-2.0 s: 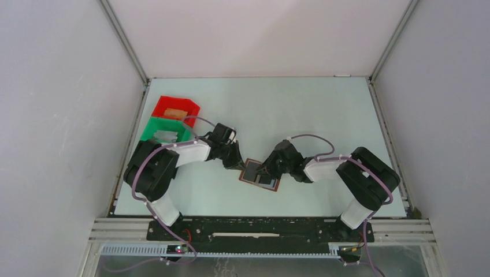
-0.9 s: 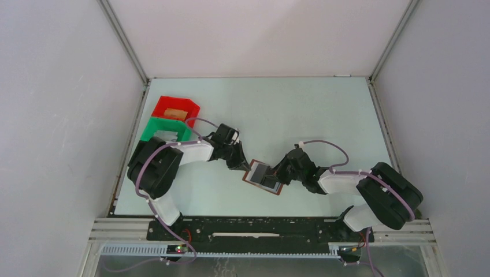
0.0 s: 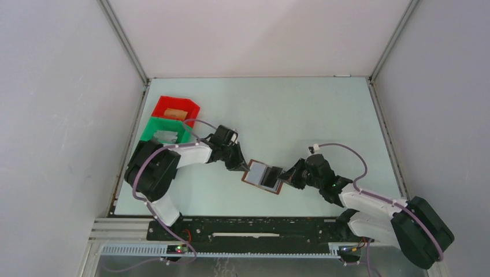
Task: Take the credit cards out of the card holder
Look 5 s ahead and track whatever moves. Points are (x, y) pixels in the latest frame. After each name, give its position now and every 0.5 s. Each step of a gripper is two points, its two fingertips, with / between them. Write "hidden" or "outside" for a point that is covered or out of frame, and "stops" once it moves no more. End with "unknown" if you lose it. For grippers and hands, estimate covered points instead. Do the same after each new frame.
black credit card: (269, 176) (274, 174) (266, 165) (258, 160) (250, 156) (231, 149) hidden hidden hidden hidden hidden
robot's left gripper: (249, 169)/(249, 169) (240, 165)/(244, 164) (240, 162)/(249, 159) (245, 160)/(253, 156) (249, 158)/(252, 156) (243, 157)/(243, 157) (186, 130)/(186, 130) (163, 144)/(163, 144) (151, 155)/(151, 155) (150, 164)/(157, 155) (144, 144)/(153, 131)
robot's right gripper: (279, 177)/(279, 177) (281, 174)/(281, 174) (273, 165)/(273, 165) (265, 157)/(265, 157) (257, 156)/(257, 156) (254, 152)/(258, 157) (273, 143)/(283, 150) (275, 150)/(286, 158) (271, 152)/(282, 160) (266, 152)/(278, 159) (265, 154)/(277, 161)

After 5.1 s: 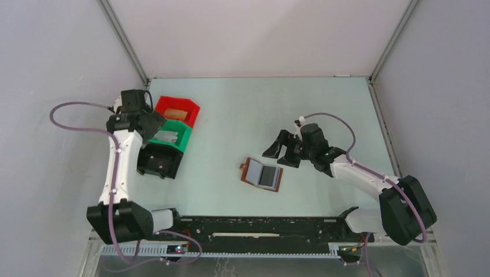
robot's left gripper: (149, 140)/(161, 125) (191, 141)/(206, 133) (206, 134)/(222, 128) (201, 126)/(219, 121) (193, 130)/(213, 125) (216, 149)/(235, 146) (249, 165)/(262, 163) (255, 175)/(266, 172) (257, 177)/(265, 175) (259, 177)/(263, 176) (260, 175)/(261, 174)
robot's right gripper: (264, 155)/(277, 161) (263, 164)/(280, 168) (274, 158)/(291, 161) (277, 150)/(296, 150) (276, 149)/(295, 149) (268, 163)/(279, 166) (273, 172)/(277, 173) (273, 174)/(274, 175) stops

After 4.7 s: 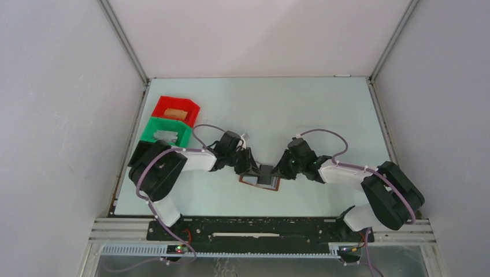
black credit card: (265, 174) (265, 174) (264, 174) (263, 174) (263, 174) (262, 174) (261, 174) (259, 174) (240, 168) hidden hidden
robot's left gripper: (260, 175)/(262, 174) (260, 174)/(260, 174) (259, 175)/(259, 175) (255, 174)/(255, 174) (254, 175)/(256, 173) (254, 175)/(258, 173) (255, 176)/(259, 173) (256, 175)/(256, 175) (238, 171)/(238, 171) (197, 145)/(197, 145) (159, 149)/(159, 149)

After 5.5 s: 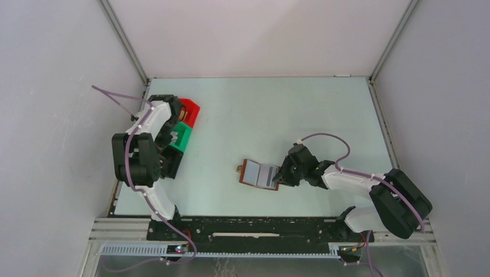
robot's left gripper: (155, 155)/(155, 155) (151, 167)/(159, 157) (163, 149)/(177, 137) (230, 155)/(246, 152) (239, 168)/(255, 166) (241, 169)/(256, 167) (241, 170)/(256, 168) (240, 173)/(255, 170) (221, 160)/(237, 156) (236, 160)/(248, 157) (245, 168)/(252, 165)
robot's right gripper: (274, 180)/(277, 182) (274, 180)/(278, 182) (275, 175)/(279, 177) (269, 173)/(273, 175) (270, 174)/(274, 177) (268, 176)/(272, 178) (266, 175)/(270, 177) (262, 170)/(265, 172) (245, 163)/(249, 165) (253, 165)/(257, 167) (255, 169)/(257, 171)

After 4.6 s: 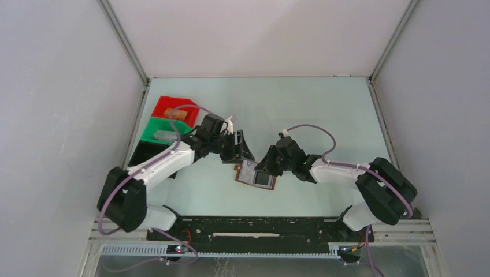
silver-white credit card: (247, 172) (247, 174) (247, 174) (247, 174) (247, 174) (247, 174) (249, 174) (253, 174) (262, 176) (274, 167) (270, 161)
robot's left gripper: (242, 161)/(253, 158) (244, 169)/(251, 166) (243, 170)/(248, 167) (246, 170)/(251, 168) (242, 169)/(248, 167) (241, 170)/(247, 168) (244, 170)/(250, 168) (246, 171)/(252, 169) (248, 172)/(253, 169) (236, 172)/(249, 168) (238, 162)/(252, 160)
robot's right gripper: (255, 168)/(259, 170) (255, 169)/(257, 171) (255, 170)/(258, 172) (253, 170)/(256, 173) (253, 170)/(257, 173) (252, 170)/(256, 173) (255, 172)/(257, 174) (258, 173)/(258, 173) (268, 176)/(268, 176) (279, 168)/(279, 168) (278, 161)/(278, 161)

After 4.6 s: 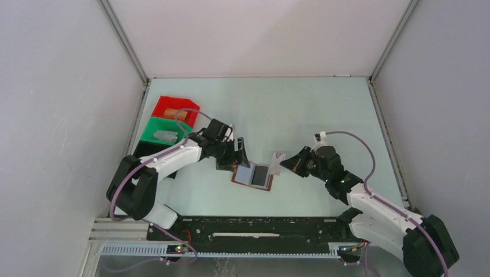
silver-white credit card: (277, 163) (268, 161) (260, 159) (249, 157) (219, 144) (174, 133) (166, 134) (166, 135) hidden (166, 135) (166, 135)
robot's left gripper: (234, 169)/(249, 166) (241, 160)/(253, 158) (251, 162)/(257, 160) (255, 158)/(255, 158) (219, 141)/(219, 141) (173, 129)/(173, 129) (167, 126)/(167, 126) (162, 129)/(164, 126) (181, 128)/(185, 125) (247, 162)/(251, 160) (251, 169)/(254, 168)
robot's right gripper: (282, 163)/(282, 163) (274, 160)/(274, 160) (264, 156)/(264, 156) (259, 157)/(259, 157) (269, 150)/(274, 154) (278, 154)/(284, 159) (281, 153)/(287, 159) (283, 154)/(289, 159) (276, 161)/(283, 166) (265, 172)/(267, 174) (266, 173)/(268, 174)

